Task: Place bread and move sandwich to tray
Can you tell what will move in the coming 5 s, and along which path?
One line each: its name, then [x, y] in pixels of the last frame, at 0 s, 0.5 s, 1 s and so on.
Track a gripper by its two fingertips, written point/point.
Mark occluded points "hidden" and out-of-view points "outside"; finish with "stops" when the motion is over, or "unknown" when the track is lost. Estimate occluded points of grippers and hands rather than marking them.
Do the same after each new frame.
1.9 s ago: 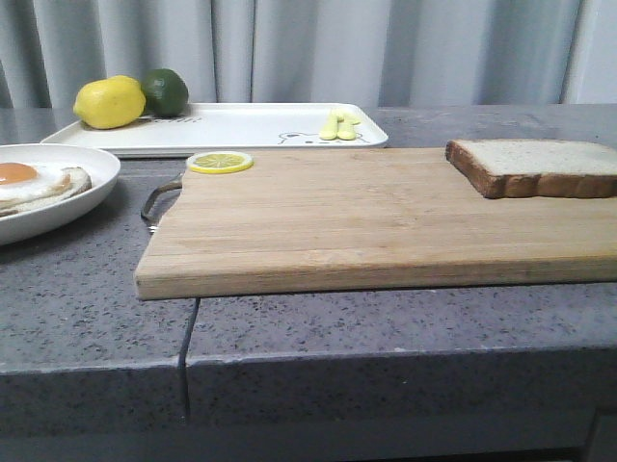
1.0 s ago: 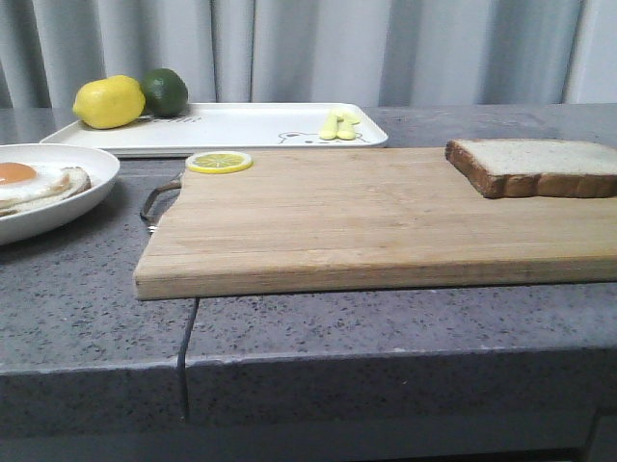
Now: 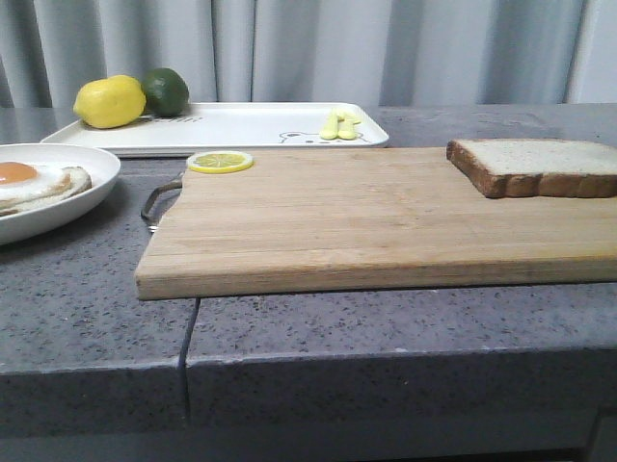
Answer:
slice of white bread: [538, 167] [538, 167] [538, 167] [538, 167] [535, 167] [408, 139] [199, 93] [45, 84] [27, 141] [31, 157] [31, 157]
robot's right gripper: outside outside outside outside [606, 168]/outside [584, 111]/[593, 122] [291, 34]/[301, 48] [70, 64]/[83, 79] [34, 120]/[61, 146] [69, 57]/[112, 79] outside

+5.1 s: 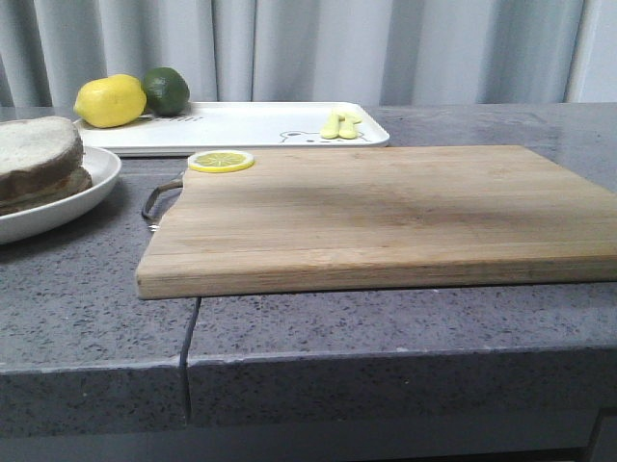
slice of white bread: [31, 157] [31, 157] [28, 157] [94, 133] [159, 109] [225, 85] [233, 99] stops
round white plate: [46, 191] [46, 191] [42, 191] [99, 161] [155, 131] [211, 101] [220, 114] [220, 120] stops
robot's left gripper: outside outside outside outside [18, 68]/[20, 66] [137, 109]/[138, 108] [149, 129]/[150, 127] [136, 87]/[144, 79] outside outside outside

